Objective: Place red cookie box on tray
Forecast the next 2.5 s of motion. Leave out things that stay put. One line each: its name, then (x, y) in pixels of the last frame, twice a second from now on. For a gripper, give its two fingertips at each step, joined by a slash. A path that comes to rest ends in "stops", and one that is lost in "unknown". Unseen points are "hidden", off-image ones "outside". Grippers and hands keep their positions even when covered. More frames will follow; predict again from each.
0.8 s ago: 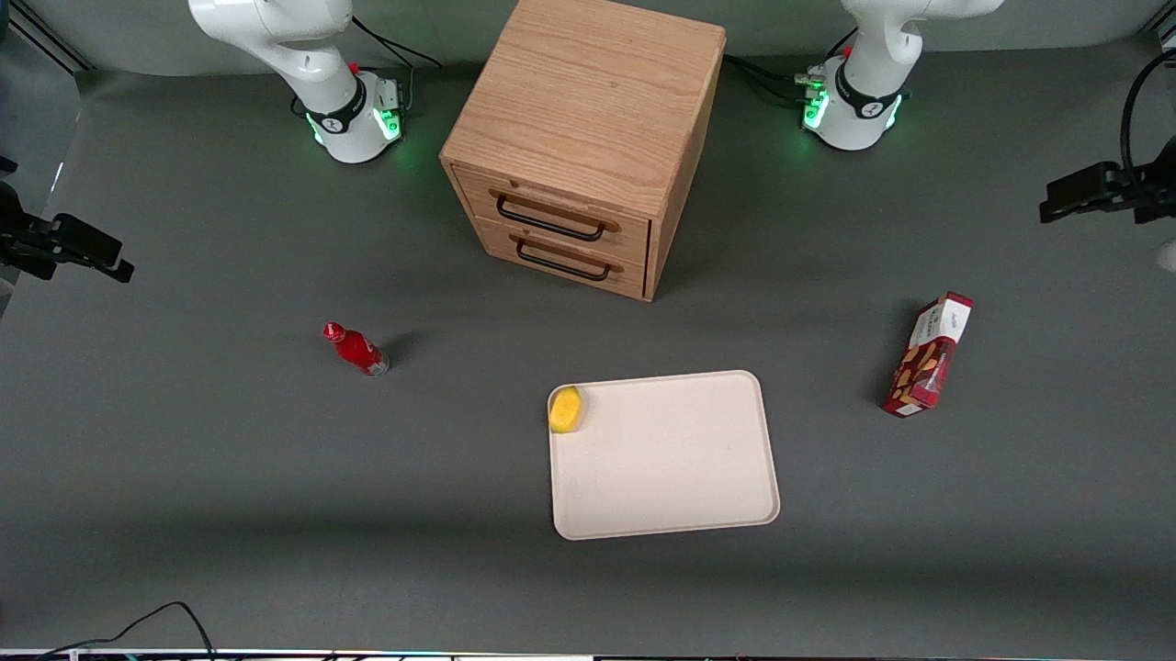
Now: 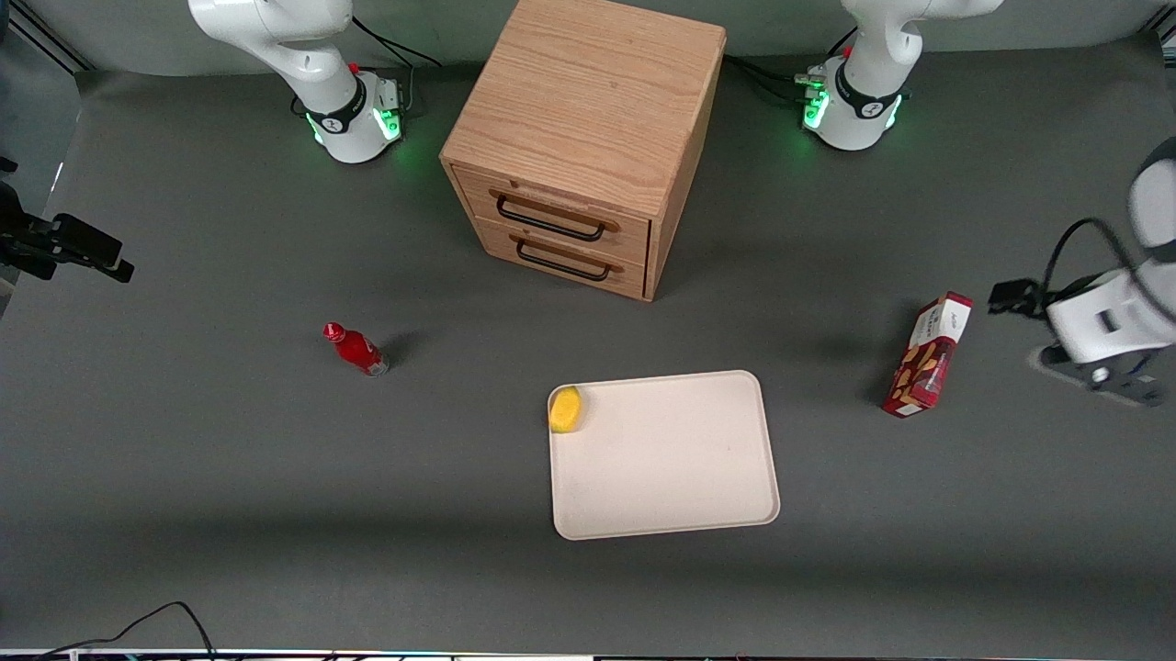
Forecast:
red cookie box: (928, 354) (930, 353) (998, 313) (1042, 270) (824, 358) (762, 430)
robot gripper: (996, 286)/(989, 310) (925, 324)/(910, 351) (995, 290)/(986, 319) (1039, 247)/(1035, 277) (811, 342)/(808, 365) (744, 412)/(744, 434)

